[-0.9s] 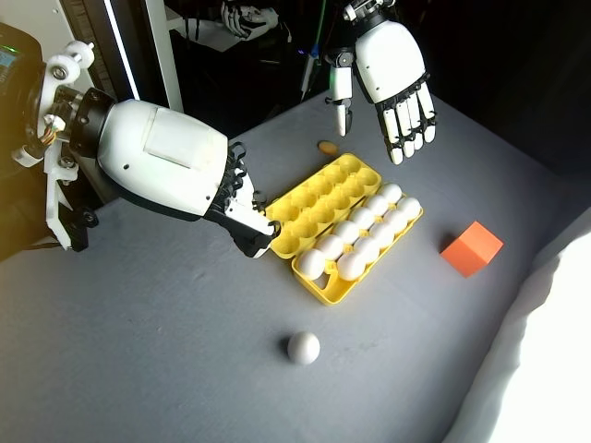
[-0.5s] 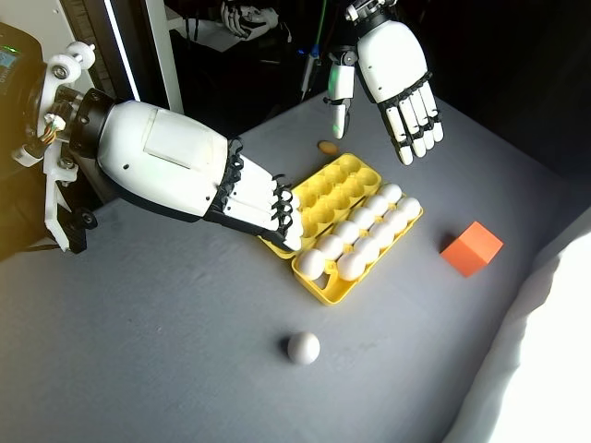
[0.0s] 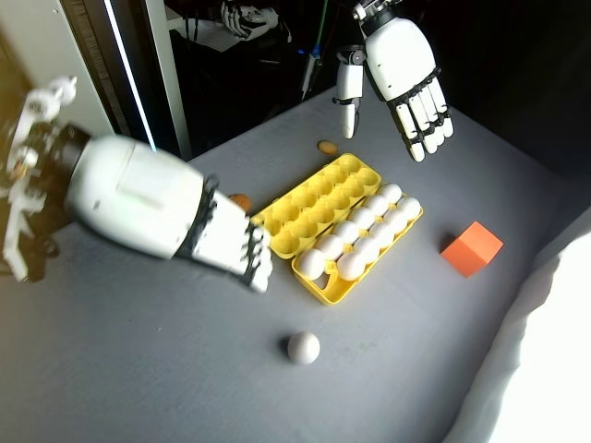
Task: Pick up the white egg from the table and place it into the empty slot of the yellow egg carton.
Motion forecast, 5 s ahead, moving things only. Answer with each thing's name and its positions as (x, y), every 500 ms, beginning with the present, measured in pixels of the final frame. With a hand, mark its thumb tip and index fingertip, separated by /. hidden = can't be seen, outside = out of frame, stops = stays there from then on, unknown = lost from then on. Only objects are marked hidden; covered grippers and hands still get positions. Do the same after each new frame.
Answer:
left five-fingered robot hand: (195, 221)/(265, 238) (231, 303)/(307, 317) (289, 342)/(344, 358) (305, 344)/(352, 364) (310, 338)/(352, 356) (309, 336)/(345, 353) (301, 340)/(335, 355) (300, 340)/(326, 352) (299, 340)/(322, 350) (301, 338)/(324, 348) (305, 329)/(329, 339)

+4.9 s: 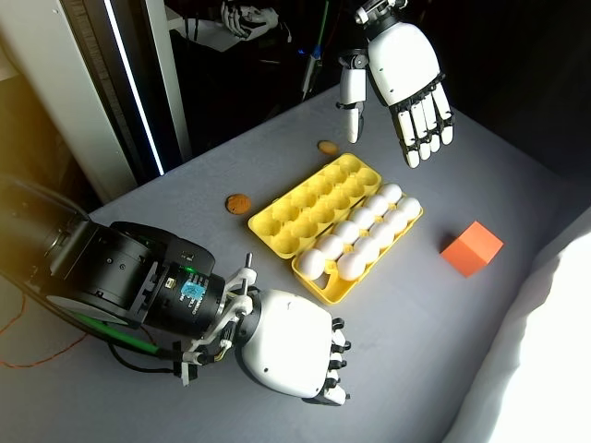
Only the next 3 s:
left five-fingered robot hand: (302, 336)/(326, 346) (317, 301)/(341, 309) (328, 272)/(352, 279) (323, 272)/(349, 279) (323, 277)/(359, 287) (323, 282)/(370, 295) (323, 285)/(378, 301)

